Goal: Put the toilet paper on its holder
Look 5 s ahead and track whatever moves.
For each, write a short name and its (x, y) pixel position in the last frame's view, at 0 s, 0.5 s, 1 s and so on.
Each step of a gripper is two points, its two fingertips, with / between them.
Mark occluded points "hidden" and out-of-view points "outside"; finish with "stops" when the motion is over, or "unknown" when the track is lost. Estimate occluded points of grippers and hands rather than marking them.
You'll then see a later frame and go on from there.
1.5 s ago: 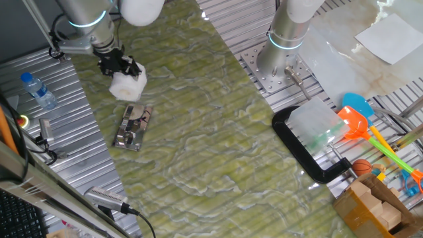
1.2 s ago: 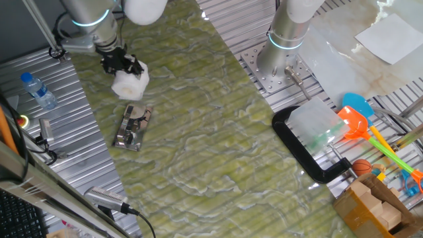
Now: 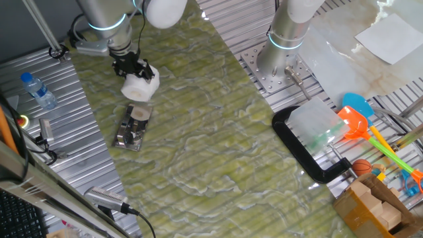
white toilet paper roll: (141, 83) (140, 89) (140, 92) (140, 93) (139, 95) (137, 98) (137, 100) (135, 104) (134, 106) (131, 110) (128, 114)
gripper: (148, 82)/(129, 80) (147, 87)/(129, 84) (145, 91)/(127, 88) (147, 94)/(128, 90) (144, 95)/(126, 91) (144, 97)/(125, 93) (143, 99)/(125, 94) (141, 102)/(122, 97) (140, 105)/(121, 100) (137, 110)/(119, 104) (135, 114)/(116, 108)

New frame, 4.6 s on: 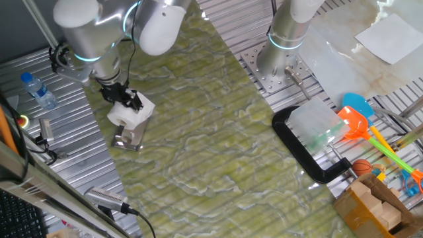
white toilet paper roll: (130, 111) (128, 114) (126, 119) (124, 122) stops
gripper: (137, 110)/(118, 105) (134, 114)/(116, 108) (132, 119)/(114, 113) (130, 123)/(112, 117) (130, 125)/(111, 118) (130, 124)/(112, 118) (132, 124)/(109, 117) (133, 123)/(107, 115) (133, 118)/(106, 110) (136, 109)/(112, 100) (140, 101)/(120, 91)

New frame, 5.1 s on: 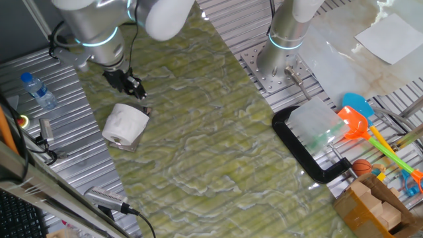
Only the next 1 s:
gripper: (139, 101)/(119, 92) (142, 95)/(128, 86) (145, 85)/(142, 80)

